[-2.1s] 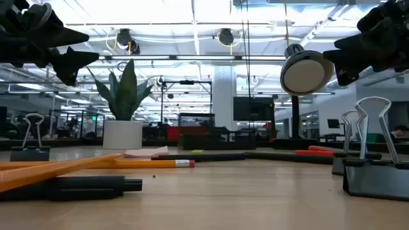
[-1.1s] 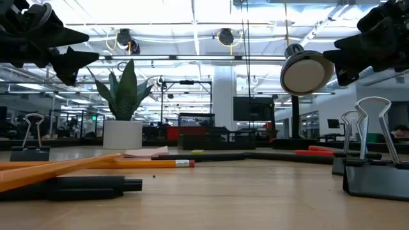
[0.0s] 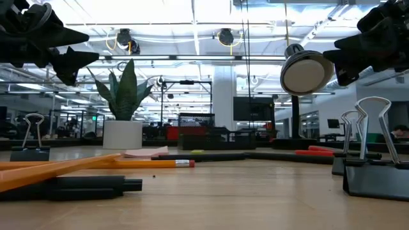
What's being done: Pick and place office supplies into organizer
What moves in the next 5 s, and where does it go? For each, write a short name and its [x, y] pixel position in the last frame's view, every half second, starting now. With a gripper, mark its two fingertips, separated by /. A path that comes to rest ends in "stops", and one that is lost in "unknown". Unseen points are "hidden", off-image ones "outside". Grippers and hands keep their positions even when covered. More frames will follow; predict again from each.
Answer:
robot's left gripper: [100, 56]/[89, 39] [102, 54]/[91, 37] [104, 47]/[96, 28] [105, 48]/[100, 30] [105, 51]/[101, 34] [106, 55]/[102, 38] [106, 61]/[103, 44] [106, 62]/[103, 45] stops
robot's right gripper: [335, 58]/[326, 66] [334, 49]/[325, 59] [333, 46]/[324, 56] [337, 40]/[327, 53] [302, 13]/[294, 27] outside [302, 65]/[303, 68] [326, 111]/[329, 112] [327, 136]/[333, 138] [326, 148]/[332, 147] [324, 158]/[328, 157]

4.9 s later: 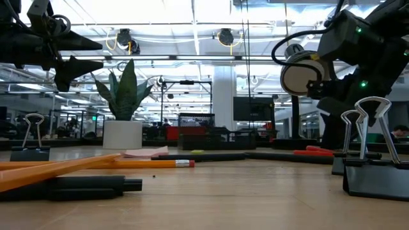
red-handled scissors: [331, 153] [334, 153] [332, 152] [314, 128] [289, 103] [286, 96] [280, 98] [279, 97] [278, 95] stops
robot's left gripper: [105, 64]/[103, 47] [106, 58]/[103, 40] [105, 57]/[101, 37] [106, 59]/[101, 38] [114, 74]/[114, 53] [144, 65]/[146, 41] [178, 47]/[182, 21] [211, 60]/[217, 34] [226, 73]/[235, 47] [231, 83]/[241, 59] [242, 73]/[252, 47]
robot's right gripper: [324, 158]/[329, 156] [324, 157]/[324, 157] [310, 149]/[310, 149] [275, 118]/[276, 119] [258, 92]/[259, 92] [253, 83]/[254, 84] [249, 82]/[250, 82] [246, 76]/[246, 76] stops

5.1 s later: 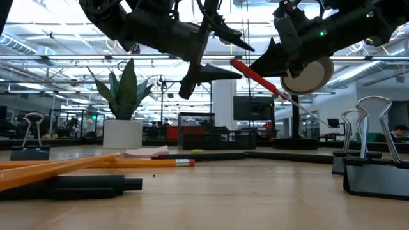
red-handled scissors: [275, 92] [270, 93] [270, 93] [235, 81] [203, 67] [196, 70] [189, 84] [193, 96] [200, 109] [206, 116] [207, 118]
robot's left gripper: [242, 74]/[252, 49] [246, 67]/[247, 63] [242, 71]/[243, 68] [217, 56]/[219, 54] [193, 49]/[195, 48] [187, 53]/[189, 52] [182, 63]/[184, 62] [188, 87]/[191, 86] [191, 95]/[195, 94] [196, 75]/[206, 67] [204, 45]/[209, 26]
robot's right gripper: [245, 74]/[245, 75] [245, 74]/[245, 75] [245, 58]/[246, 61] [276, 13]/[276, 17] [282, 5]/[282, 10] [282, 5]/[282, 10] [281, 14]/[281, 18] [281, 14]/[281, 19] [281, 14]/[281, 19] [283, 22]/[283, 27] [286, 5]/[283, 14]

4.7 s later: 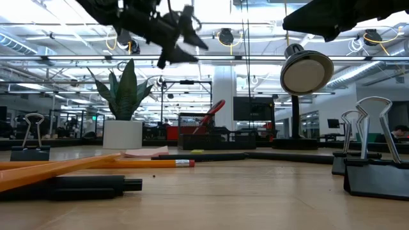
black binder clip: [31, 142] [31, 142] [31, 142] [31, 142] [31, 142] [31, 142] [31, 142] [31, 142] [45, 134] [100, 124] [166, 112]
robot's left gripper: [200, 58]/[208, 46] [193, 51]/[197, 32] [125, 75]/[129, 63] [63, 83]/[57, 70] [48, 106]/[42, 93] [42, 120]/[31, 107] [41, 136]/[33, 129] [41, 136]/[37, 131] [49, 124]/[49, 124] [107, 110]/[107, 110] [166, 100]/[167, 100]
robot's right gripper: [283, 21]/[283, 26] [286, 7]/[283, 15] [286, 7]/[283, 16] [281, 13]/[279, 21] [278, 18]/[276, 25] stops

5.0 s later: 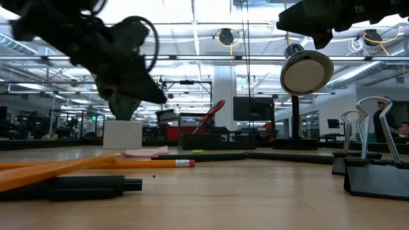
black binder clip: [166, 112] [193, 100] [191, 103] [190, 105] [191, 103] [201, 115] [204, 127] [205, 134] hidden hidden hidden
robot's left gripper: [166, 100]/[167, 100] [191, 89]/[192, 89] [190, 93]/[191, 92] [187, 98]/[188, 98] [189, 94]/[190, 93] [202, 103]/[203, 103] [203, 119]/[204, 118] [199, 122]/[205, 121] [194, 97]/[202, 93] [185, 53]/[190, 45] [160, 34]/[164, 24]
robot's right gripper: [278, 18]/[276, 25] [278, 18]/[276, 25] [276, 20]/[275, 26] [276, 19]/[275, 26] [276, 19]/[275, 26] [276, 18]/[275, 25] [276, 20]/[275, 27] [276, 20]/[275, 27] [276, 24]/[275, 31] [299, 47]/[295, 55] outside

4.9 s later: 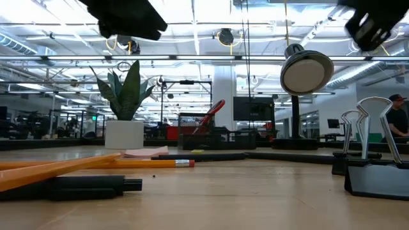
black binder clip: [353, 149] [353, 149] [353, 149] [353, 149] [353, 149] [353, 149] [354, 149] [338, 146] [297, 136] [236, 121] [204, 108]
robot's left gripper: [163, 37]/[167, 28] [150, 22]/[151, 8] [142, 13]/outside [142, 15]/outside [142, 14]/outside [142, 14]/outside [142, 14]/outside [142, 14]/outside [142, 14]/outside [142, 16]/outside [140, 19]/[139, 4]
robot's right gripper: outside outside outside/[407, 14] [367, 48]/[365, 55] [368, 99]/[367, 103] [353, 115]/[353, 120] [344, 116]/[344, 119] [345, 115]/[345, 116] [294, 109]/[294, 109] [232, 102]/[232, 102] [204, 88]/[204, 88]

